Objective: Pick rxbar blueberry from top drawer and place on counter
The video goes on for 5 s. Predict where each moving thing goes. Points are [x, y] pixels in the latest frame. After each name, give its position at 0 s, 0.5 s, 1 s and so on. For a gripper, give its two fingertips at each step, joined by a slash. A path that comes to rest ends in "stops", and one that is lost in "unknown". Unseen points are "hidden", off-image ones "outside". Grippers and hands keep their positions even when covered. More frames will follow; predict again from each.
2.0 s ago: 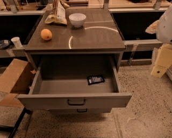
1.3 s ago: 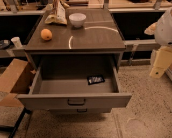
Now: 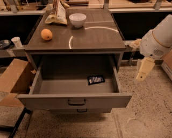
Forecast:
robot gripper: [138, 82]/[130, 45] [127, 85]/[120, 53] [120, 87]/[114, 57] [116, 88]/[110, 60] [112, 88]/[108, 61] [108, 86]/[105, 62] [105, 85]/[103, 62] [101, 89]/[100, 65] [99, 91]/[97, 69] [96, 88]/[95, 72] [95, 84]/[94, 76]

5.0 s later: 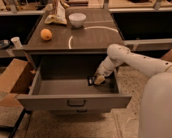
dark blue rxbar: [96, 80] [97, 82] [100, 77] [103, 70] [106, 66] [104, 57] [102, 42] [100, 40] [94, 33] [89, 28] [86, 27]
robot gripper: [95, 84]/[94, 76] [96, 86]/[95, 78] [99, 81]/[98, 72] [102, 75]/[102, 65] [104, 70]/[104, 60] [102, 61]/[102, 51] [100, 47]/[100, 35] [98, 45]/[98, 33] [91, 38]/[92, 27] [87, 32]/[89, 21] [83, 31]/[85, 22]

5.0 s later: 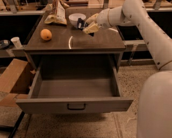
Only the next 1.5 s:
dark blue rxbar: [86, 27] [82, 31] [80, 34] [79, 36]
robot gripper: [83, 31]/[85, 22] [80, 35]/[82, 26] [79, 35]/[81, 25] [78, 35]/[81, 23]

